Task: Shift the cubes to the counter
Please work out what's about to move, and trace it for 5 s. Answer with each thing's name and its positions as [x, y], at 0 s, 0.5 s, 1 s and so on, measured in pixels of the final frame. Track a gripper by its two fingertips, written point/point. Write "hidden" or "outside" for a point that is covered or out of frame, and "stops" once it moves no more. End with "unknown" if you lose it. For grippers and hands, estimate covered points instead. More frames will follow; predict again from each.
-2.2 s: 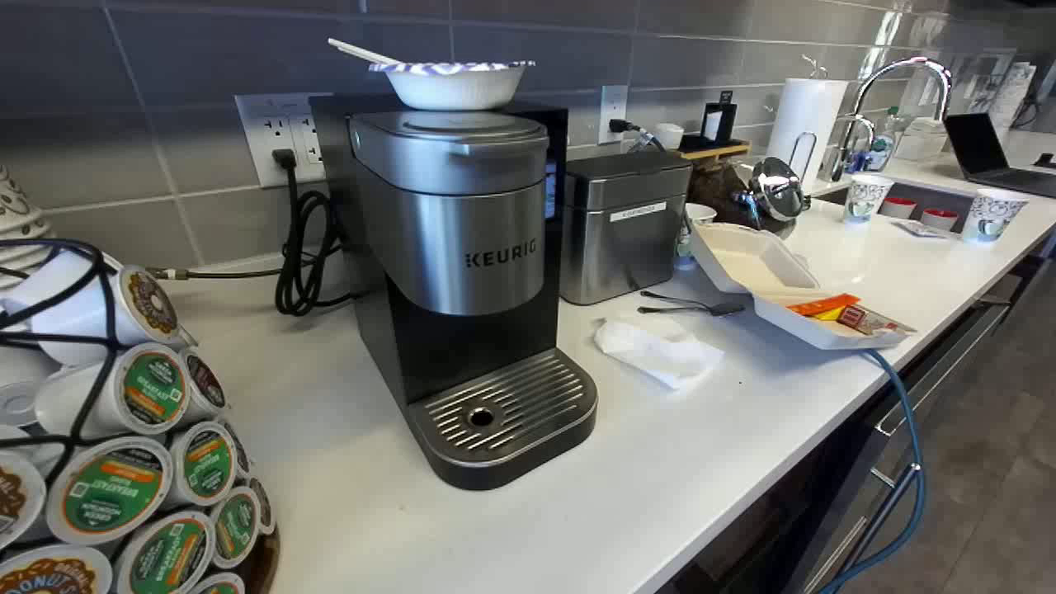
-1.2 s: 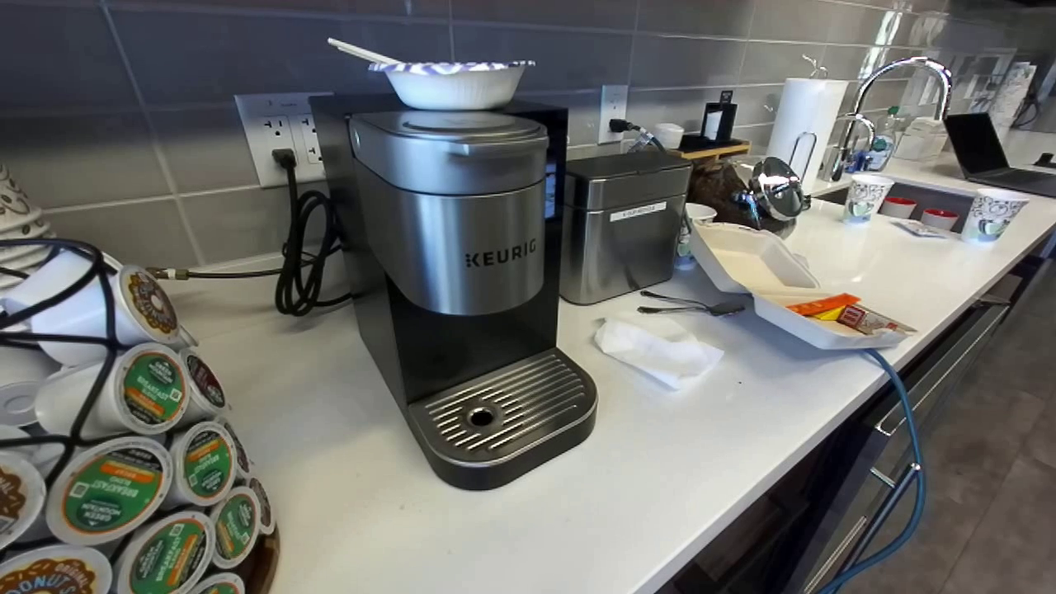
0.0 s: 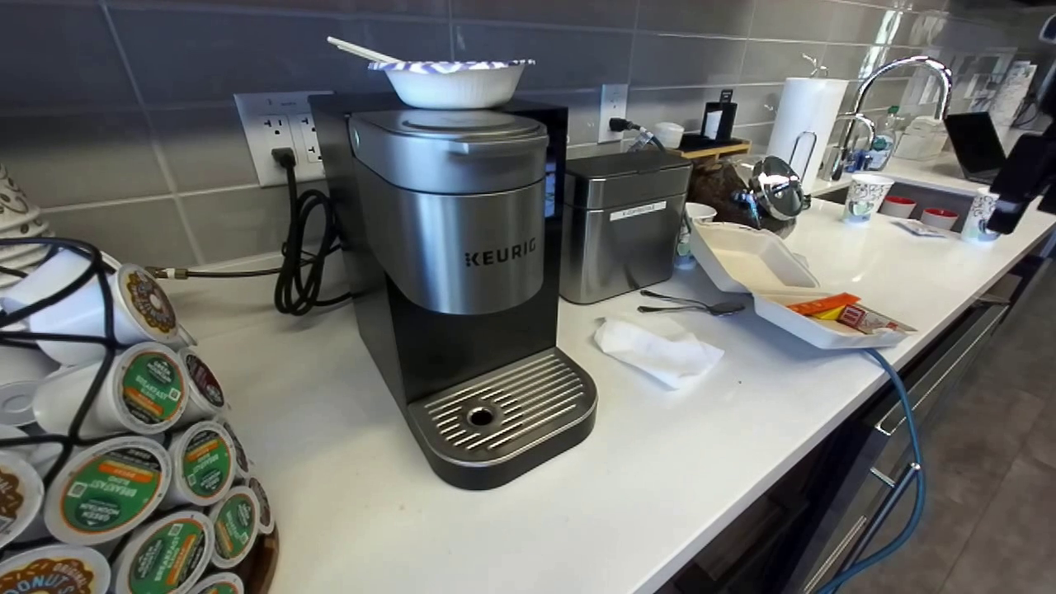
small white and red cube: [851, 317] [851, 317] [851, 317] [852, 316] [853, 315] [853, 315] [855, 319] [856, 318] [859, 315] [871, 295] [890, 260]
gripper: [1052, 213]/[1005, 231] [934, 278]/[899, 289] [910, 288]/[878, 298] [879, 298]/[846, 308] [853, 306]/[820, 314] [852, 307]/[818, 313] [861, 313]/[827, 318] [866, 320]/[842, 325] [859, 320]/[848, 322] [882, 287]/[871, 290] [895, 247]/[880, 248]

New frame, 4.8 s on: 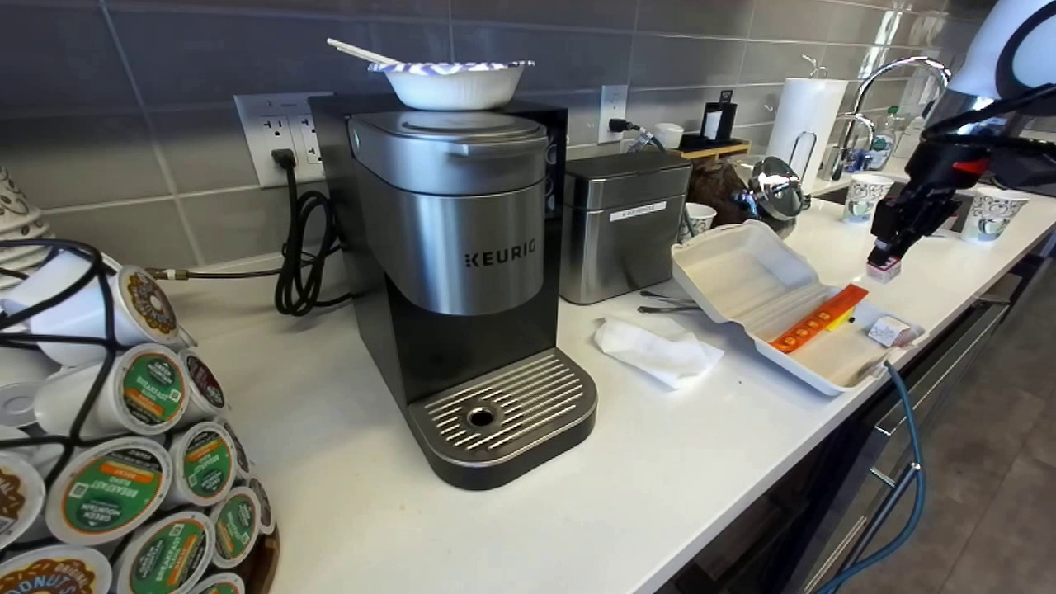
small white and red cube: [883, 267] [900, 249] [894, 248] [875, 249] [855, 251] [840, 254] [840, 262] stops
gripper: [889, 261]/[876, 263] [914, 241]/[898, 242] [905, 241]/[889, 241] [885, 228]/[870, 226] [852, 243]/[839, 237] [850, 254]/[838, 247] [857, 262]/[837, 249] [897, 266]/[850, 251] [930, 271]/[880, 265] [924, 274]/[876, 272] [898, 308]/[850, 314]

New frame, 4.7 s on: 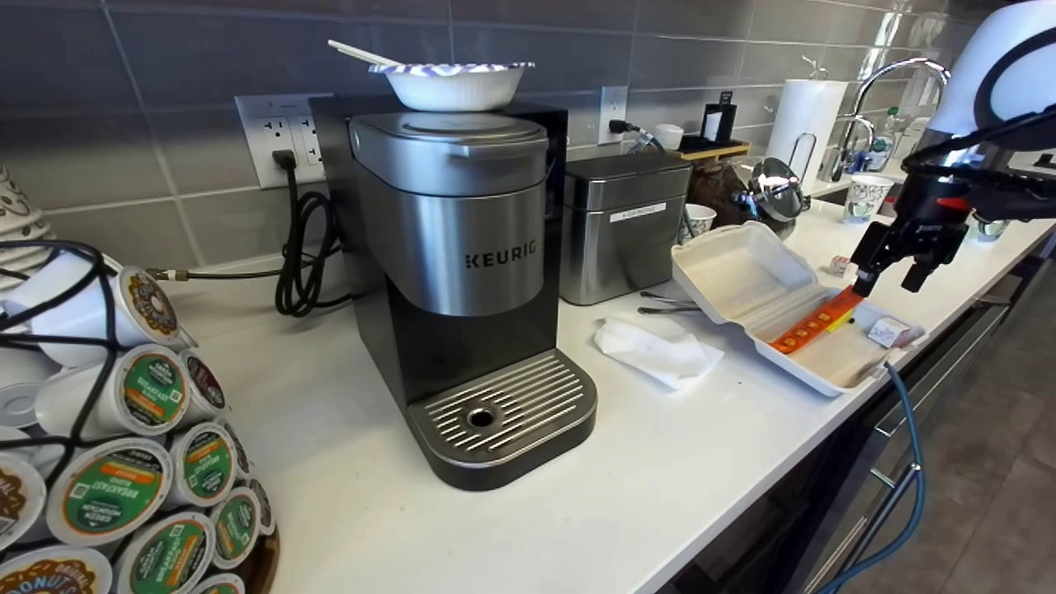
gripper: [907, 289]/[861, 293] [902, 315]/[850, 323] [915, 319]/[859, 329] [910, 311]/[854, 323] [906, 314]/[853, 326] [902, 321]/[858, 332] [889, 326]/[867, 332] [878, 311]/[876, 311] [895, 290]/[877, 294] [898, 306]/[852, 312] [888, 322]/[841, 328]

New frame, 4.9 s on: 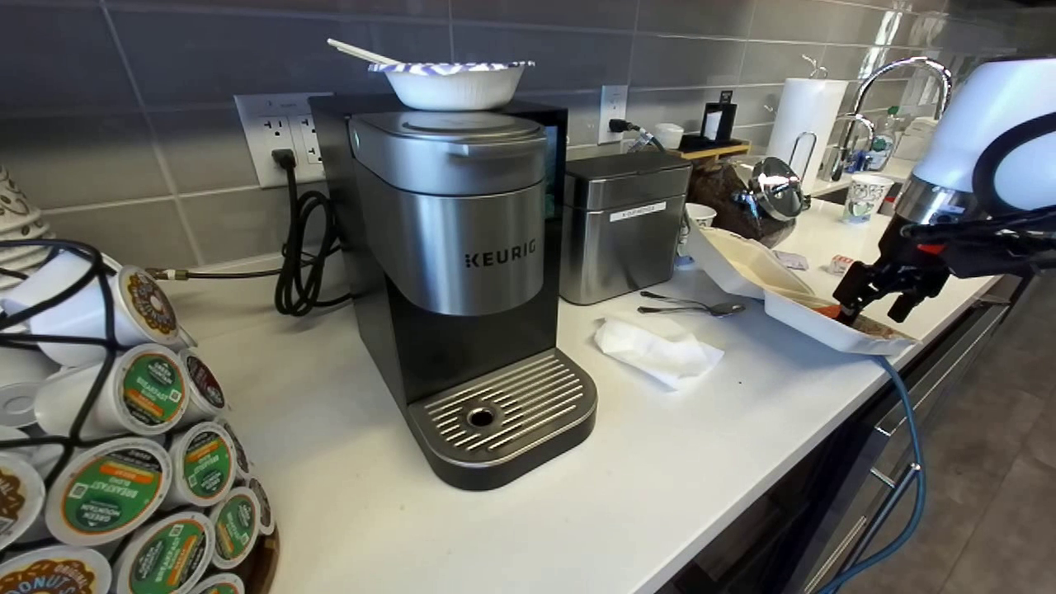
small white and red cube: [878, 332] hidden hidden [881, 312] [917, 285] [942, 263] [959, 244] [967, 227] [937, 234] [889, 250] [878, 259]
gripper: [892, 319]/[843, 325] [879, 329]/[837, 330] [866, 330]/[843, 329] [885, 308]/[862, 308] [921, 276]/[897, 275] [986, 256]/[955, 260] [978, 227]/[948, 234] [986, 214]/[956, 222] [934, 216]/[911, 223] [896, 243]/[876, 248] [887, 252]/[868, 257]

